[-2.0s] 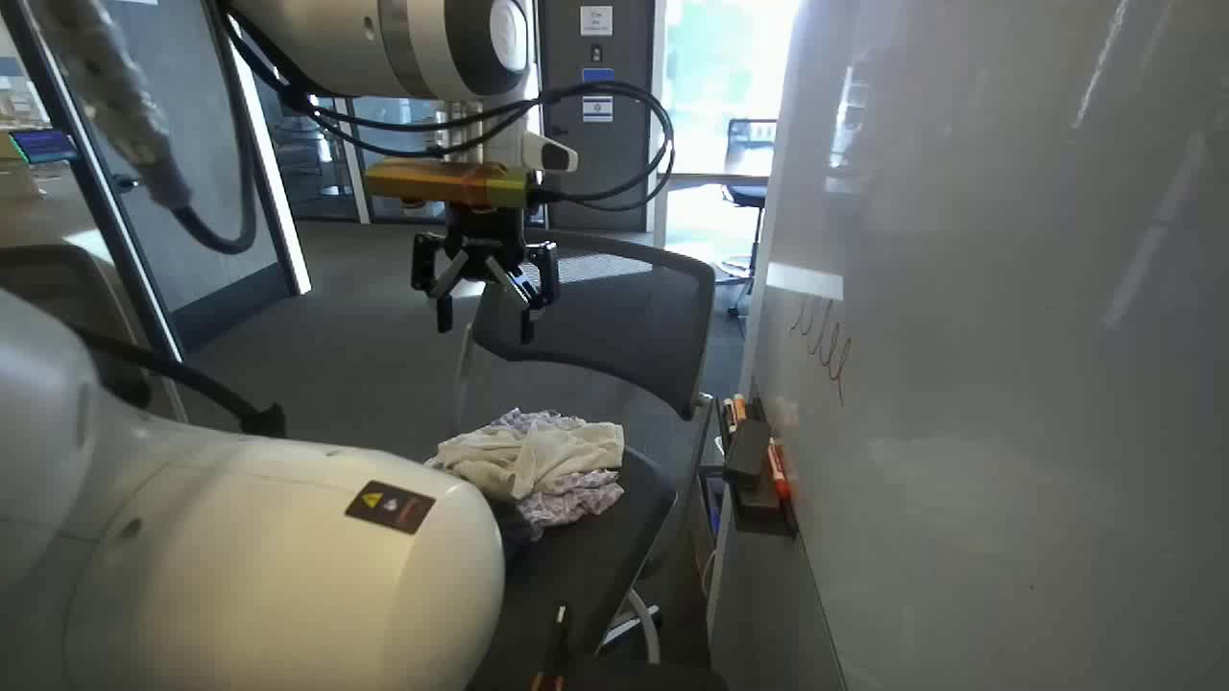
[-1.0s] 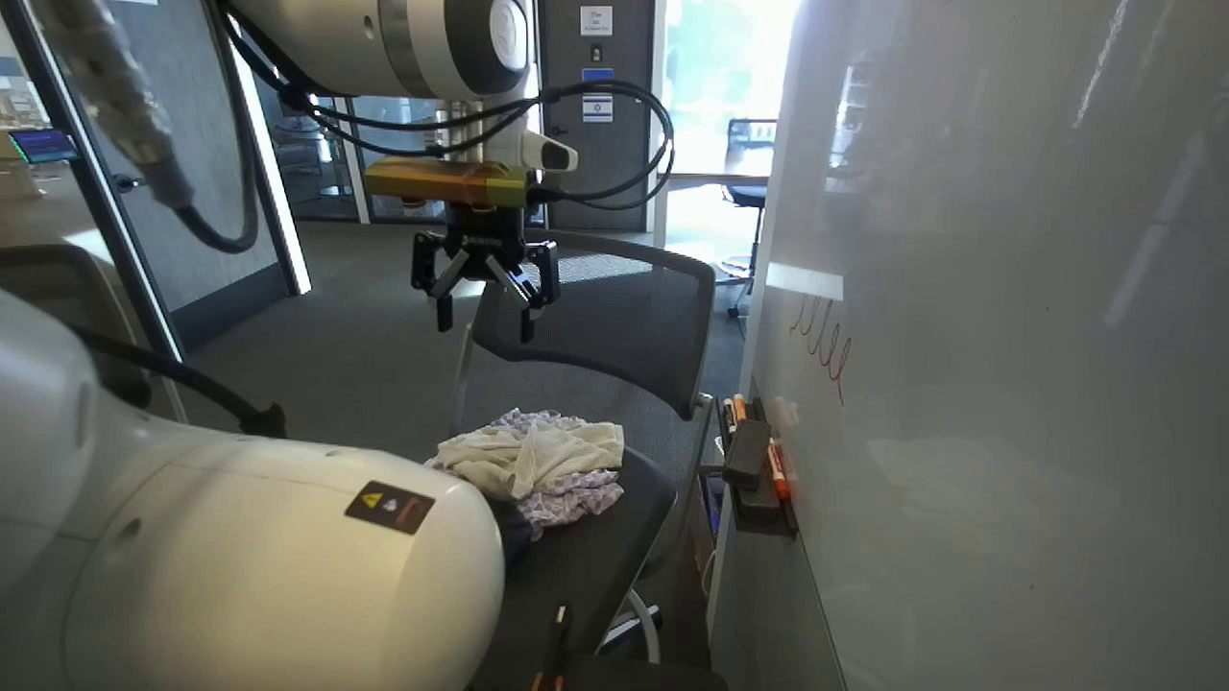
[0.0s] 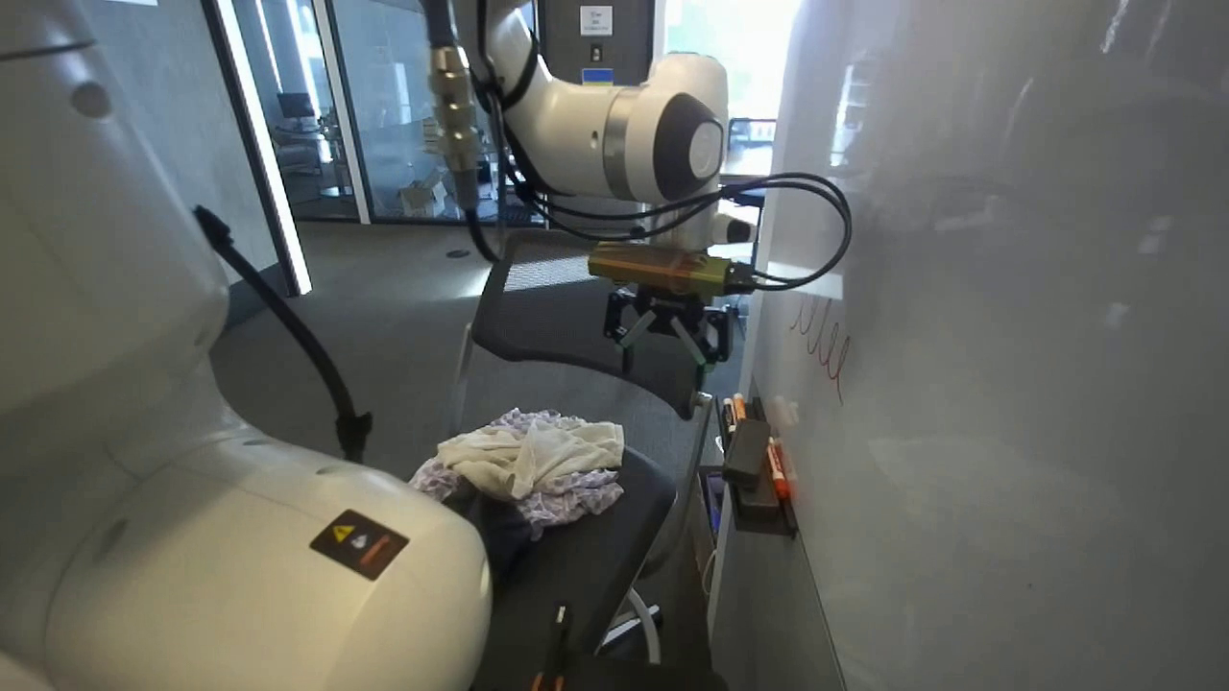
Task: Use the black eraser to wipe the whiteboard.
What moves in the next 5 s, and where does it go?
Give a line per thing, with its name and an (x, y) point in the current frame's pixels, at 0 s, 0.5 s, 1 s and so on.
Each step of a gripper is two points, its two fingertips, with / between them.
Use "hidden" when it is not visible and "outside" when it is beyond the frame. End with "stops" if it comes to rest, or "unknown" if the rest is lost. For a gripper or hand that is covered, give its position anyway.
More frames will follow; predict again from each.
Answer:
black eraser: (747, 451) (747, 451) (747, 451) (747, 451) (747, 451) (747, 451) (747, 451) (747, 451) (747, 451) (742, 454) (715, 431)
gripper: (696, 386)/(629, 373) (718, 392)/(652, 378) (718, 418)/(657, 397) (735, 431)/(678, 407) (758, 451)/(703, 425) (761, 448)/(708, 422) (762, 450)/(710, 424) (761, 463)/(710, 436) (764, 471)/(713, 444) (753, 475)/(721, 457) (750, 463)/(718, 446)

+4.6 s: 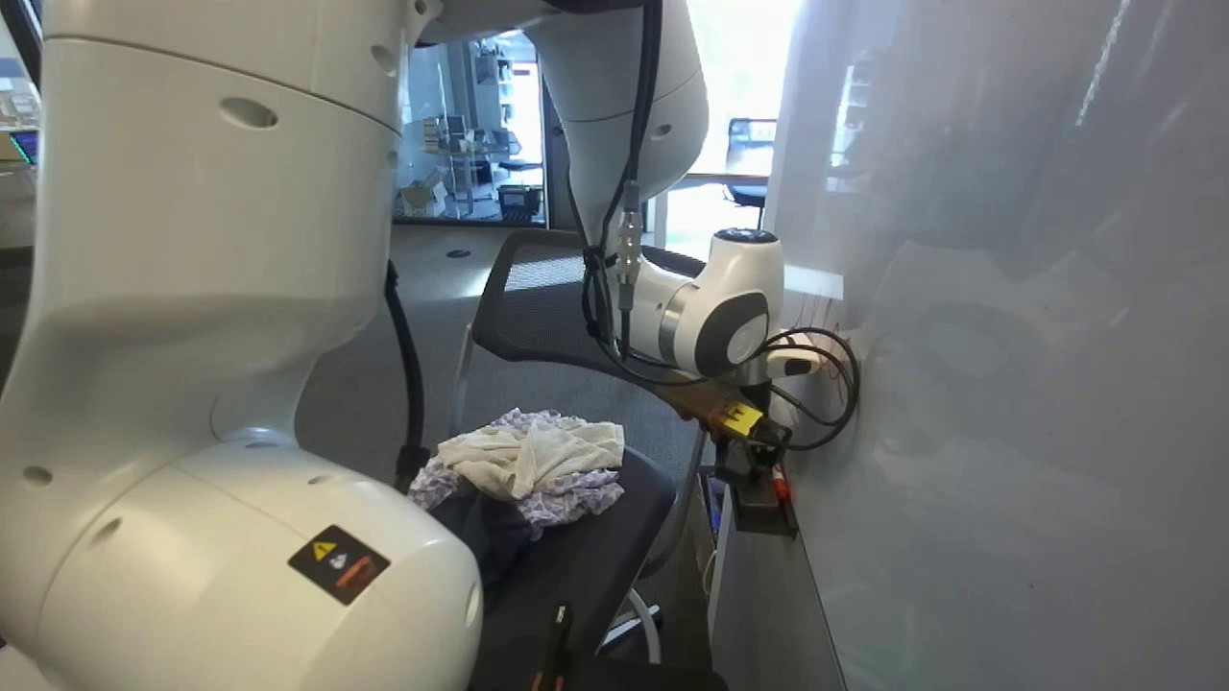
black eraser: (741, 455) (708, 425) (675, 396) (661, 339) (670, 321) (712, 306) (767, 291) (817, 277) (808, 288) (798, 300) (798, 305)
gripper: (752, 474)/(721, 457) (743, 460)/(711, 442) (685, 430)/(649, 410) (679, 366)/(639, 358) (680, 336)/(642, 341) (758, 293)/(720, 307) (826, 256)/(787, 270) (827, 305)/(791, 311) (816, 338)/(782, 336) (807, 333)/(777, 328) (812, 336)/(784, 326)

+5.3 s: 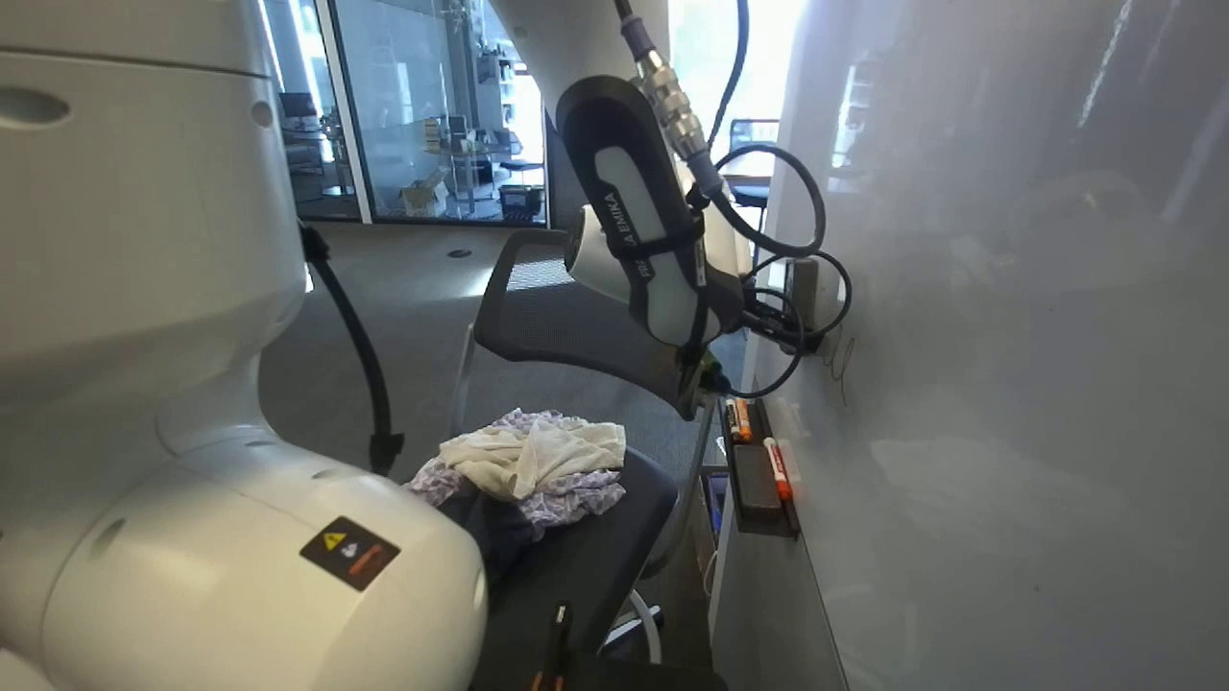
black eraser: (801, 307) (808, 313) (818, 319) (831, 326) (844, 350) (847, 363) hidden hidden hidden (639, 537) (551, 500)
gripper: (812, 338)/(785, 326) (815, 344)/(788, 327) (827, 350)/(798, 327) (839, 363)/(808, 337) (850, 397)/(817, 366) (851, 408)/(819, 374) (839, 414)/(810, 381) (788, 427)/(764, 391) (734, 479)/(707, 446) (656, 548)/(626, 519) (557, 512)/(524, 494)

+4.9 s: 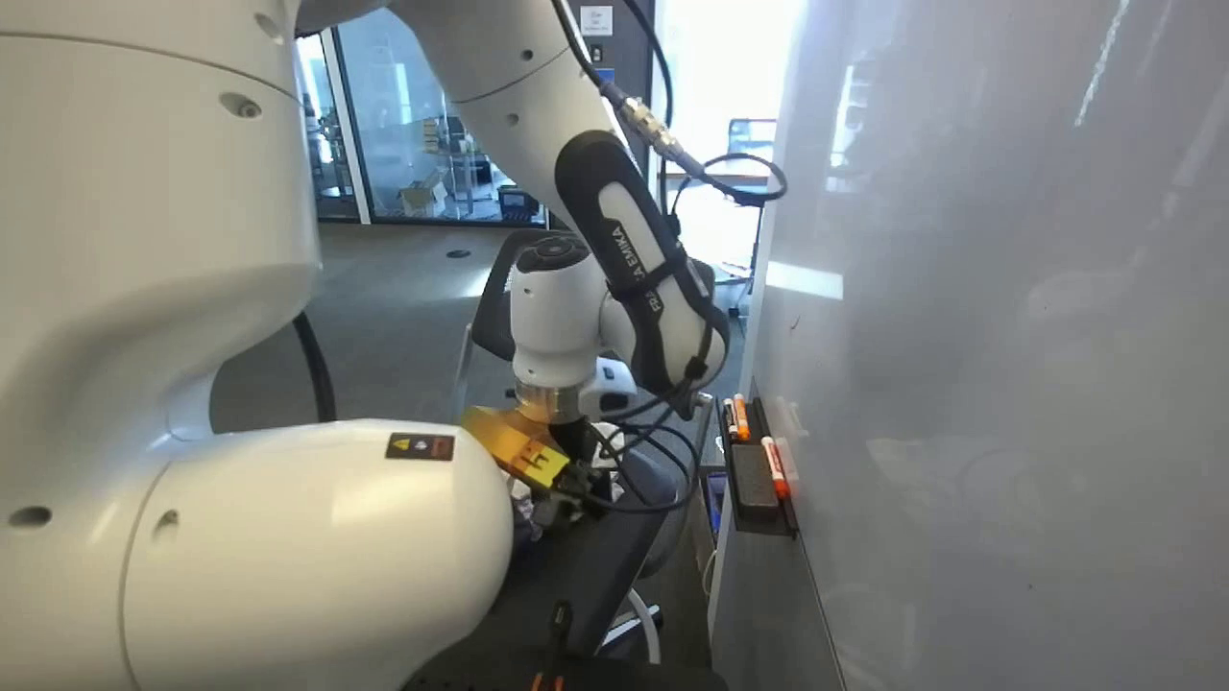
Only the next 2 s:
black eraser: (553, 507) (540, 458) (570, 478) (569, 513) (570, 564)
gripper: (569, 522)/(537, 503) (549, 474)/(515, 463) (586, 502)/(553, 490) (585, 525)/(548, 510) (592, 497)/(541, 474)

